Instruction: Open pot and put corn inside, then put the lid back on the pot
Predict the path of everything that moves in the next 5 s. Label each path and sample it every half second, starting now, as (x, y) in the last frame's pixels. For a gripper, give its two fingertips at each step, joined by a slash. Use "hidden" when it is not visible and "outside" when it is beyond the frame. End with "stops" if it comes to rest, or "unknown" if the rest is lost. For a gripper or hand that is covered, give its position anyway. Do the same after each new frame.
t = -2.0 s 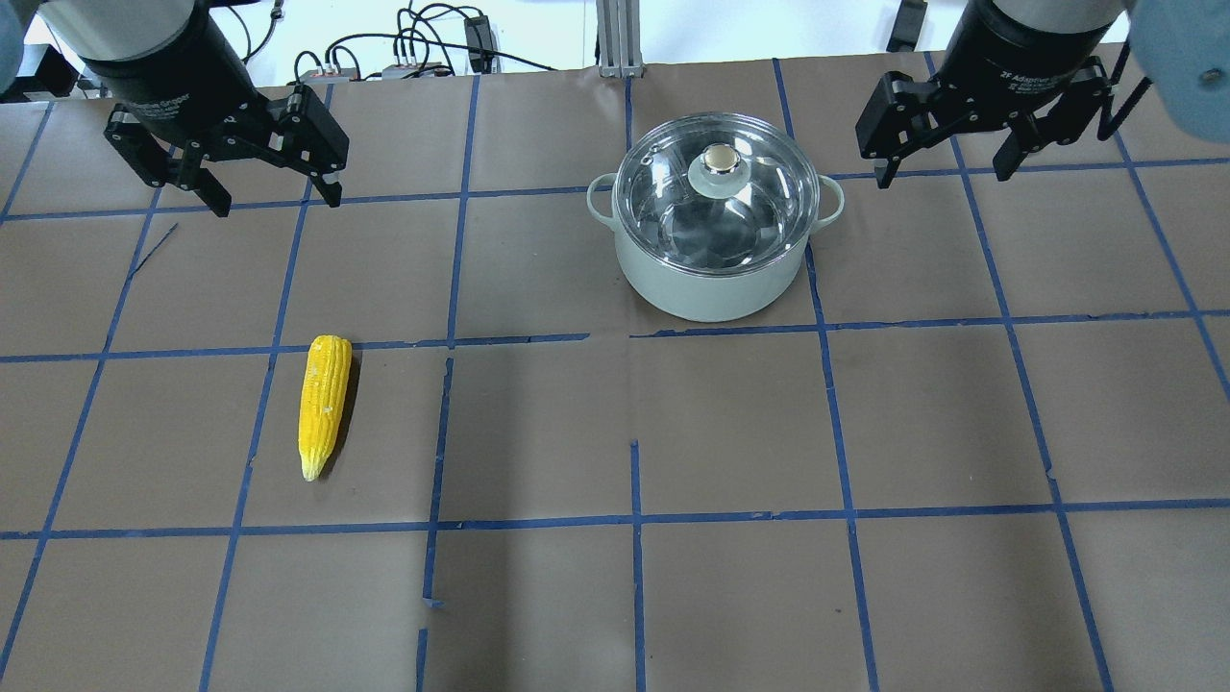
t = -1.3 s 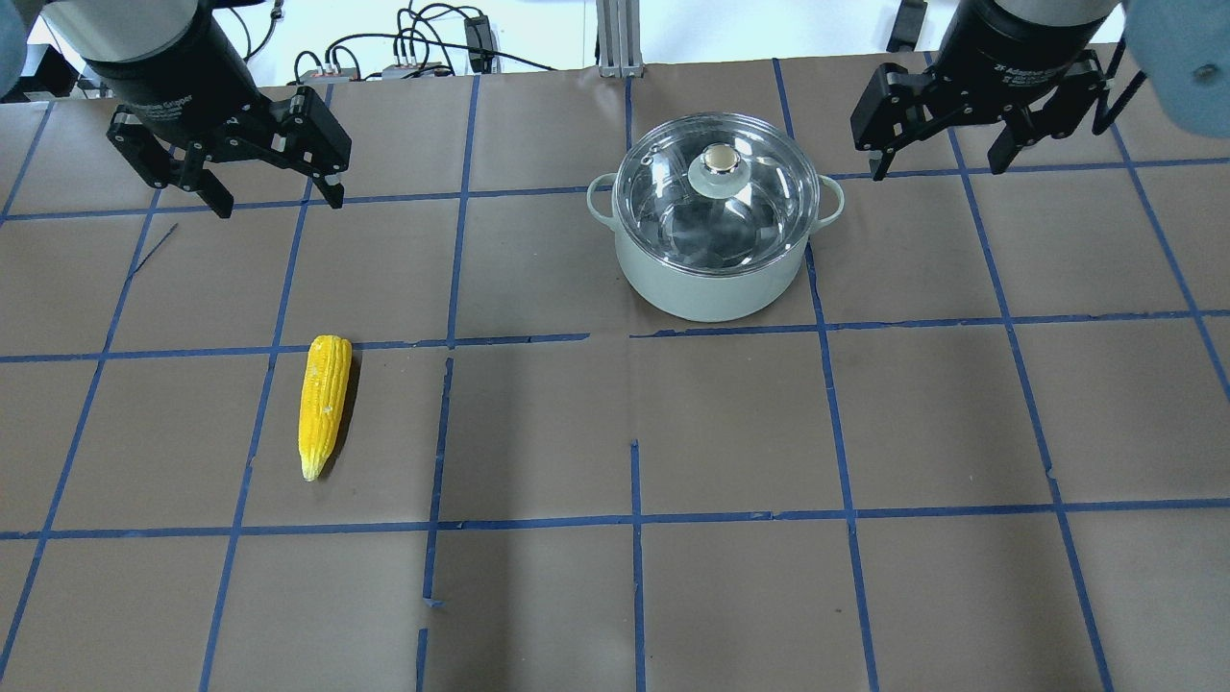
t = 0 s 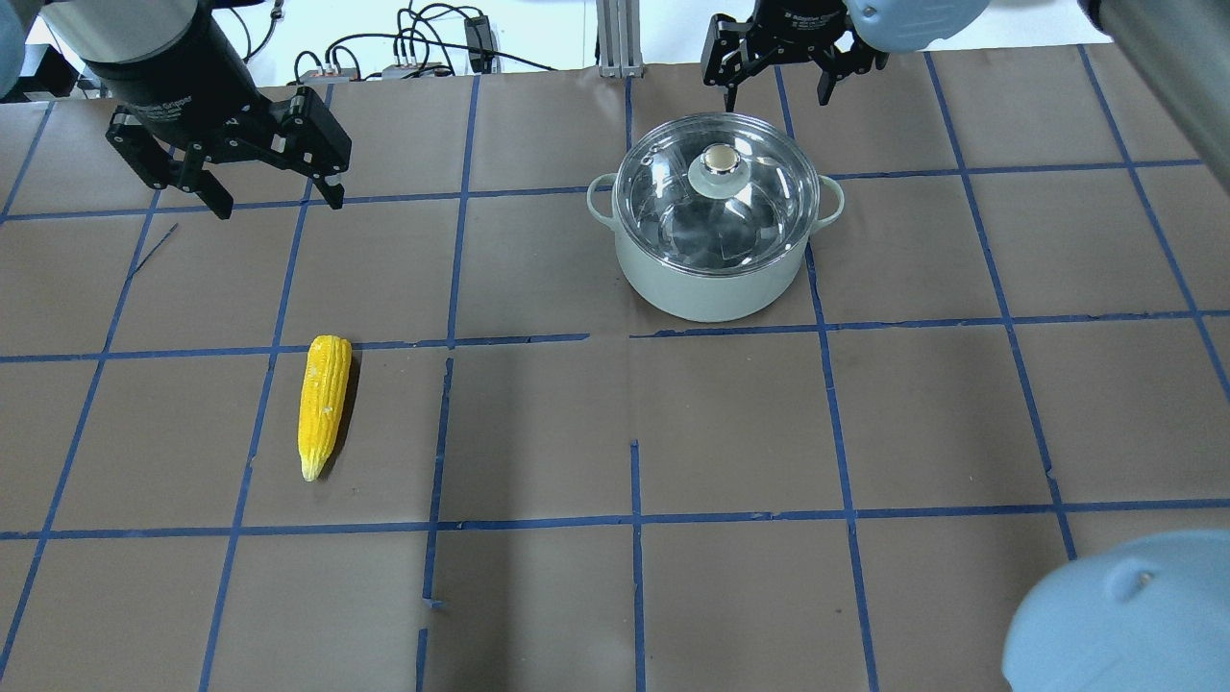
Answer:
yellow corn cob: (325, 406) (325, 406) (325, 406) (325, 406) (325, 406) (325, 406) (325, 406) (325, 406) (324, 407) (321, 404) (319, 369)
robot's left gripper: (234, 210)/(337, 201) (237, 216)/(339, 208) (244, 216)/(345, 206) (232, 233)/(332, 222) (192, 280)/(283, 270) (201, 343)/(282, 331) (231, 375)/(306, 364) (261, 373)/(329, 364) (280, 381)/(344, 373) (300, 385)/(348, 379) (310, 358)/(329, 356)
robot's right gripper: (731, 105)/(816, 100) (718, 122)/(798, 118) (715, 158)/(790, 157) (712, 157)/(786, 161) (708, 154)/(782, 159) (691, 158)/(765, 162) (686, 165)/(758, 168) (684, 153)/(755, 154) (685, 161)/(754, 162) (691, 164)/(746, 164) (699, 163)/(739, 163)

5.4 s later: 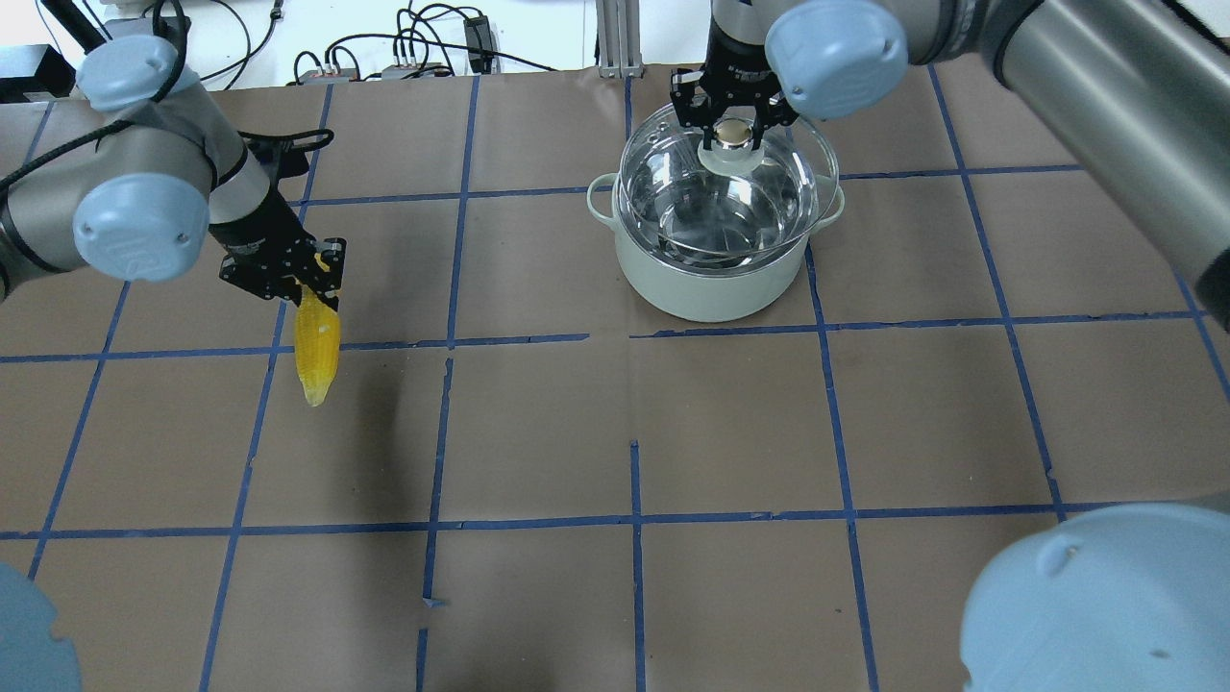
yellow corn cob: (317, 338) (401, 271) (512, 216) (630, 175) (670, 186) (695, 201) (713, 208) (724, 211) stops
glass pot lid: (730, 175) (871, 166) (949, 249) (953, 287) (938, 290) (927, 291) (926, 284) (916, 268) (893, 237) (869, 207) (834, 188)
robot's left gripper: (313, 307)/(334, 304) (393, 243)/(415, 240) (501, 181)/(522, 176) (619, 141)/(640, 135) (664, 141)/(685, 136) (680, 175)/(699, 171) (646, 174)/(710, 166) (595, 147)/(667, 140) (447, 115)/(529, 108) (271, 185)/(368, 177) (199, 252)/(307, 240)
robot's right gripper: (711, 140)/(754, 140) (852, 109)/(911, 109) (918, 207)/(986, 207) (918, 229)/(986, 230) (902, 240)/(966, 240) (894, 243)/(956, 243) (894, 235)/(956, 235) (895, 231)/(957, 231) (892, 229)/(954, 229) (854, 181)/(909, 181) (807, 130)/(856, 130)

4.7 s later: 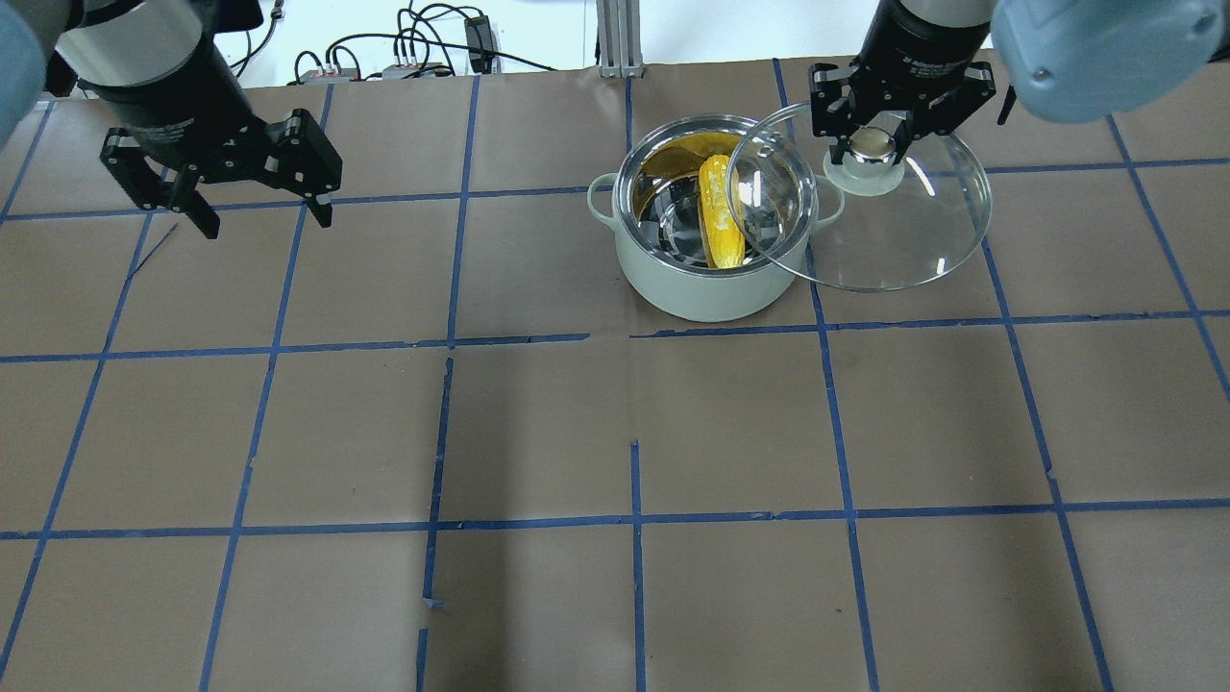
glass pot lid: (859, 194) (815, 184) (771, 173) (738, 168) (725, 172) (720, 175) (724, 177) (726, 178) stops
robot's left gripper: (223, 228)/(327, 218) (202, 243)/(310, 229) (199, 232)/(308, 219) stops
robot's right gripper: (835, 156)/(886, 157) (781, 125)/(828, 124) (738, 133)/(781, 132) (718, 136)/(759, 135) (703, 140)/(743, 139) (699, 143)/(738, 142) (701, 147)/(741, 145) (707, 149)/(747, 148) (705, 149)/(745, 148) (705, 155)/(745, 154) (704, 160)/(743, 159)

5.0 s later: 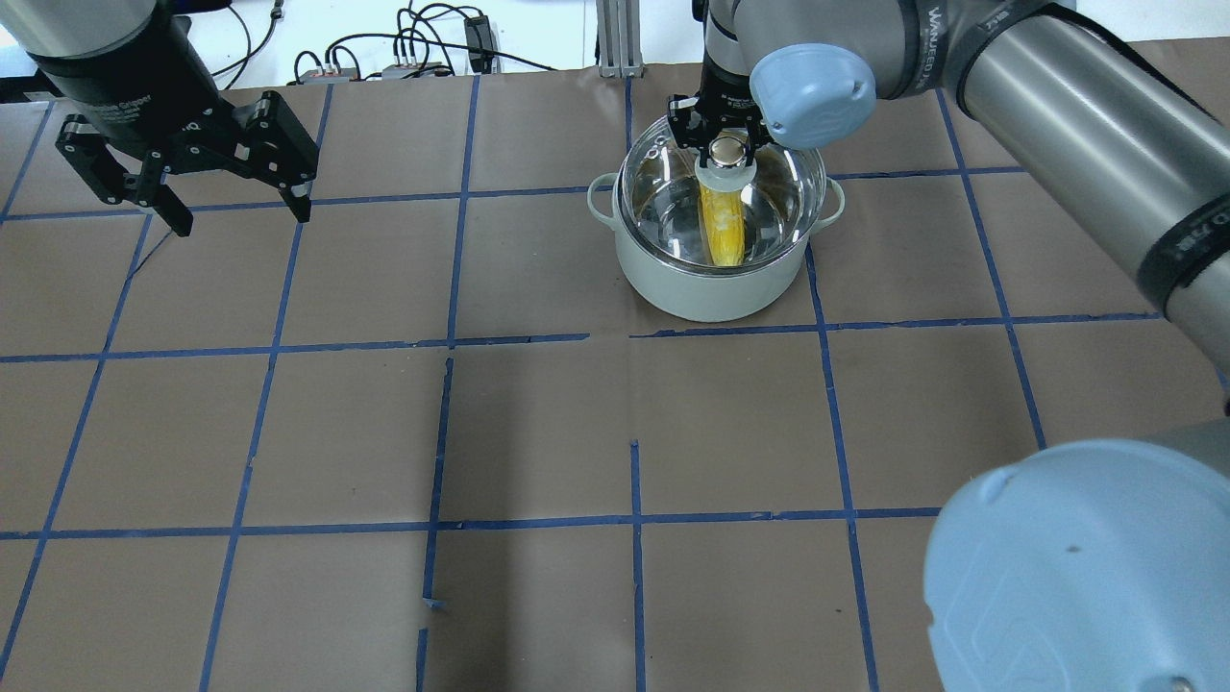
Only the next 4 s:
robot's right gripper: (704, 160)/(743, 159) (702, 163)/(742, 163) (701, 166)/(741, 166) (686, 149)/(758, 148) (728, 110)/(810, 110) (806, 98)/(909, 100) (872, 165)/(987, 171) (888, 193)/(1002, 199) (895, 192)/(1009, 196)

